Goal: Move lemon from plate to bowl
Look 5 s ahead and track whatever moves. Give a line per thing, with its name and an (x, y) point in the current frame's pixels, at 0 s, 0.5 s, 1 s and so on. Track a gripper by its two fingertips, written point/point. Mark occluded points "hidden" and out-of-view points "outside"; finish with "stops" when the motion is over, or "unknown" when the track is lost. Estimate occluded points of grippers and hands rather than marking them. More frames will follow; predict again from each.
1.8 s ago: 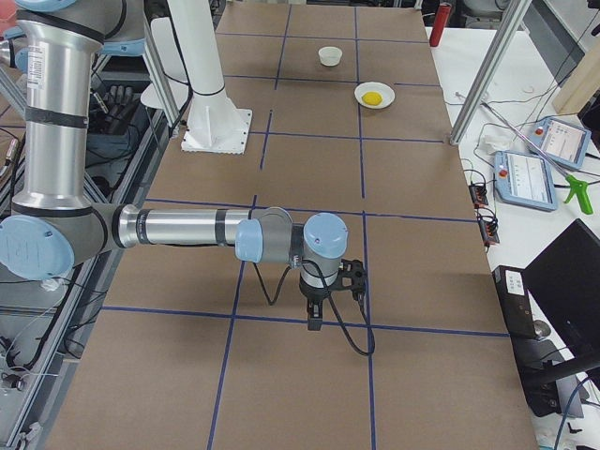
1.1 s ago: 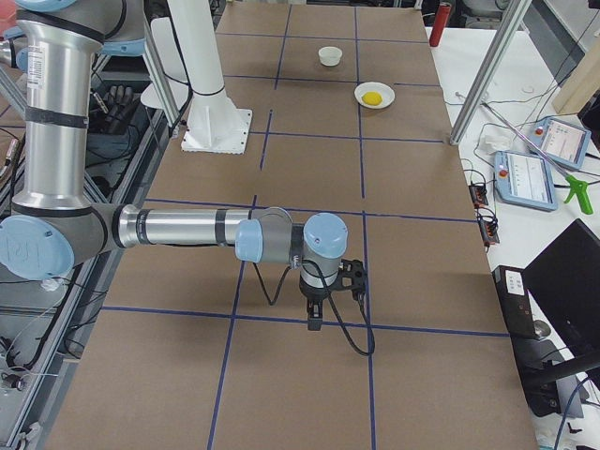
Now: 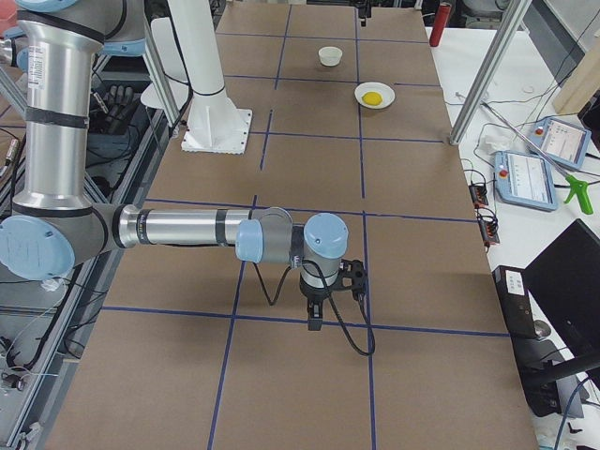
yellow lemon: (372, 98) (372, 98) (372, 98) (372, 98) (372, 98) (373, 97) (368, 82) (358, 59) (348, 39) (334, 38) (332, 44)
robot's left gripper: (368, 24)/(363, 32) (374, 58)/(371, 68) (375, 79)/(374, 90) (375, 90)/(374, 100) (371, 97)/(370, 108) (370, 100)/(369, 108) (376, 83)/(377, 91) (368, 55)/(371, 63) (343, 40)/(344, 48) (331, 42)/(332, 49) (328, 49)/(329, 56)

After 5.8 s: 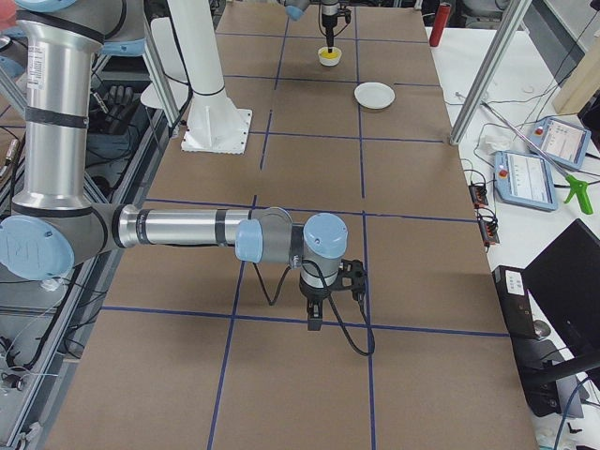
robot's left gripper: (329, 47)/(329, 56) (338, 21)/(335, 31) outside outside outside stops

